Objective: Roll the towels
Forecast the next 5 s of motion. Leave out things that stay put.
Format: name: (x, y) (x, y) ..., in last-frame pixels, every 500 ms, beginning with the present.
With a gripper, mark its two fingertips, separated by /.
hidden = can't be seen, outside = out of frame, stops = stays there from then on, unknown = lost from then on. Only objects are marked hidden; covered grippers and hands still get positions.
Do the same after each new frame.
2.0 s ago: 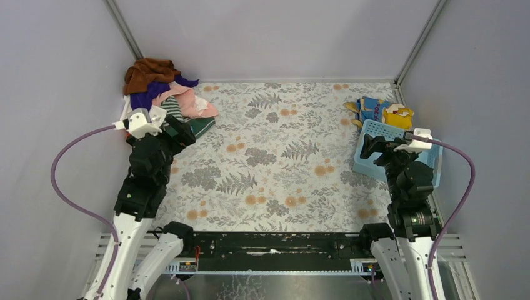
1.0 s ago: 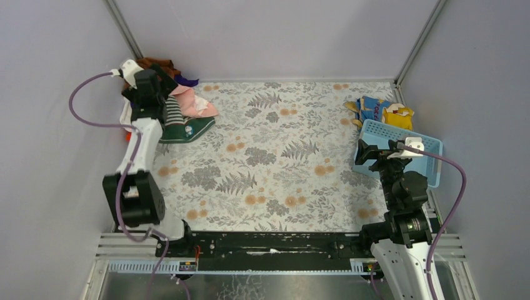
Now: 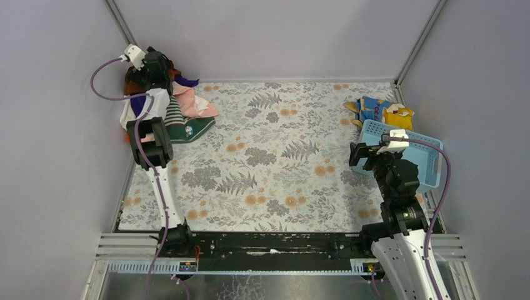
green and white striped towel: (182, 123) (182, 123) (182, 123) (182, 124) (182, 122) (175, 103) (165, 70) (211, 65) (276, 164) (280, 170) (280, 170)
pink towel: (187, 101) (187, 101) (187, 101) (187, 102) (188, 104) (190, 111) (182, 117) (182, 116) stops
brown towel: (149, 75) (149, 75) (149, 75) (149, 75) (148, 75) (145, 77) hidden hidden (148, 88) stops
purple towel: (155, 95) (155, 95) (155, 95) (155, 95) (154, 96) (151, 99) (154, 108) hidden (154, 108) stops
robot's left gripper: (135, 80)/(149, 62) (147, 79)/(166, 68) (158, 101)/(177, 92) (164, 117)/(174, 112) (172, 117)/(173, 116) (159, 75)/(160, 74) (112, 20)/(113, 19) (207, 27)/(209, 27) (228, 115)/(242, 115) (226, 166)/(244, 165) (225, 179)/(238, 175)
robot's right gripper: (351, 143)/(378, 141) (350, 143)/(376, 141) (348, 144)/(374, 141) (348, 144)/(374, 141) (348, 144)/(374, 140) (348, 144)/(374, 141) (348, 145)/(374, 140) (347, 145)/(373, 140) (339, 144)/(364, 137) (321, 152)/(340, 149) (315, 156)/(333, 155)

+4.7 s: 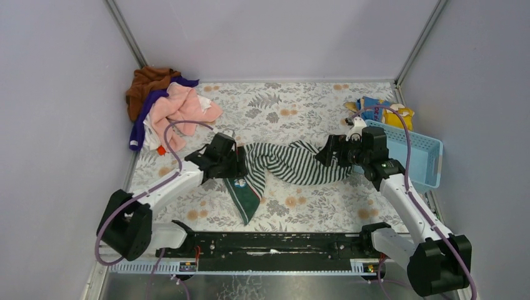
green and white striped towel: (280, 170) (280, 170) (280, 170) (276, 171) (263, 172) (257, 173) stops
light blue plastic basket: (397, 155) (397, 155) (397, 155) (397, 155) (397, 155) (400, 156) (405, 161) (408, 164) stops
robot's left gripper: (231, 174)/(247, 172) (208, 182)/(221, 174) (226, 163)/(240, 156) (221, 170)/(233, 160) (192, 171)/(205, 157) (183, 162)/(200, 149) (181, 161)/(199, 150) (181, 160)/(199, 148) (182, 160)/(200, 148) (179, 169)/(197, 153) (182, 162)/(191, 154)
robot's right gripper: (316, 156)/(334, 154) (314, 156)/(332, 157) (316, 145)/(336, 147) (315, 146)/(334, 149) (317, 141)/(338, 143) (327, 144)/(349, 148) (340, 148)/(360, 157) (342, 152)/(355, 163) (348, 156)/(351, 160) (349, 156)/(349, 156) (346, 151)/(346, 151)

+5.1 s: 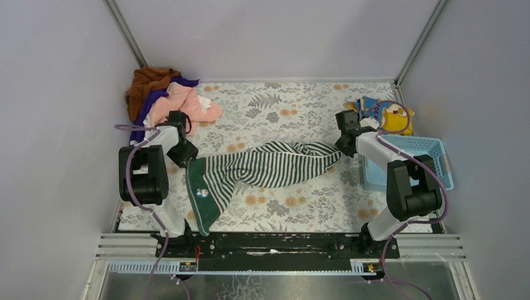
green and white striped towel: (256, 173) (254, 172) (254, 172) (253, 172) (247, 165) (263, 129) (276, 123) (273, 156) (271, 170) (270, 162) (269, 163)
robot's left gripper: (184, 166)/(191, 159) (183, 164)/(191, 157) (183, 158)/(191, 150) (186, 159)/(192, 153) (188, 155)/(188, 154) (161, 93)/(162, 92) (134, 103)/(135, 102) (157, 122)/(158, 121) (179, 134)/(179, 134) (177, 125)/(177, 125) (174, 130)/(175, 129)
robot's right gripper: (345, 150)/(345, 150) (343, 149)/(343, 149) (343, 148)/(343, 148) (342, 147)/(342, 147) (343, 143)/(343, 143) (364, 87)/(364, 87) (389, 93)/(389, 93) (369, 105)/(369, 105) (342, 120)/(342, 120) (341, 109)/(341, 109) (341, 117)/(341, 117)

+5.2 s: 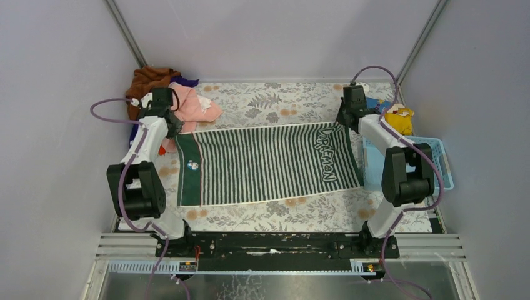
green and white striped towel: (269, 164) (267, 161) (265, 158) (264, 150) (264, 143) (265, 147) (268, 155) (268, 157) stops
robot's left gripper: (173, 133)/(173, 132) (165, 128)/(166, 127) (167, 125)/(168, 124) (168, 120)/(169, 119) (168, 113)/(169, 112) (172, 128)/(172, 127) (174, 151)/(175, 150) (177, 168)/(178, 167) (176, 169)/(176, 168) (180, 180)/(180, 179) (176, 181)/(179, 176)
robot's right gripper: (343, 119)/(343, 119) (339, 114)/(339, 114) (337, 107)/(337, 107) (336, 102)/(336, 102) (337, 91)/(337, 91) (338, 106)/(338, 106) (345, 122)/(345, 122) (345, 148)/(345, 148) (346, 153)/(346, 153) (347, 160)/(347, 160) (346, 160)/(351, 162)

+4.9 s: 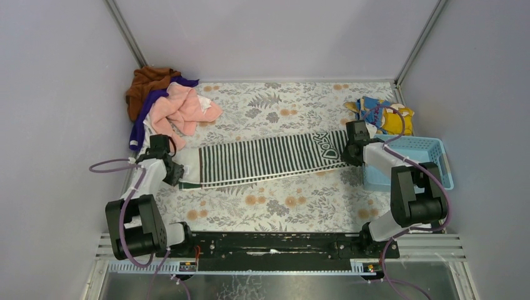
robot's left gripper: (177, 181)/(179, 177) (173, 178)/(178, 170) (198, 172)/(205, 165) (186, 190)/(191, 183) (184, 167)/(190, 160) (194, 162)/(199, 157) (183, 166)/(188, 160) (181, 167)/(188, 161) (181, 168)/(188, 162) (183, 154)/(197, 147) (183, 150)/(199, 144)
robot's right gripper: (346, 160)/(350, 161) (347, 153)/(354, 157) (337, 153)/(347, 156) (338, 158)/(350, 162) (329, 150)/(344, 155) (322, 146)/(337, 151) (322, 150)/(337, 156) (317, 126)/(332, 130) (324, 127)/(339, 132) (334, 136)/(349, 138) (339, 148)/(349, 147)

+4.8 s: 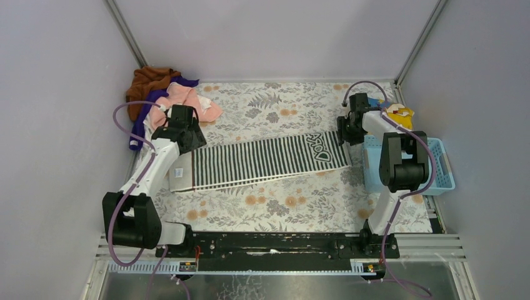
green and white striped towel: (262, 161) (264, 161) (266, 161) (295, 150) (289, 151) (278, 153) (272, 154) (268, 155) (265, 156) stops
robot's left gripper: (183, 150)/(199, 143) (183, 151)/(199, 145) (183, 151)/(199, 145) (184, 152)/(201, 146) (199, 161)/(215, 154) (215, 175)/(225, 168) (222, 177)/(226, 173) (224, 176)/(227, 174) (224, 177)/(227, 175) (223, 177)/(226, 174) (209, 175)/(216, 170)
robot's right gripper: (340, 144)/(350, 144) (339, 148)/(346, 148) (346, 145)/(346, 145) (376, 106)/(376, 106) (333, 116)/(333, 116) (285, 127)/(285, 127) (254, 137)/(254, 137) (236, 148)/(236, 148) (227, 148)/(227, 148) (225, 157)/(227, 157) (235, 156)/(245, 153)

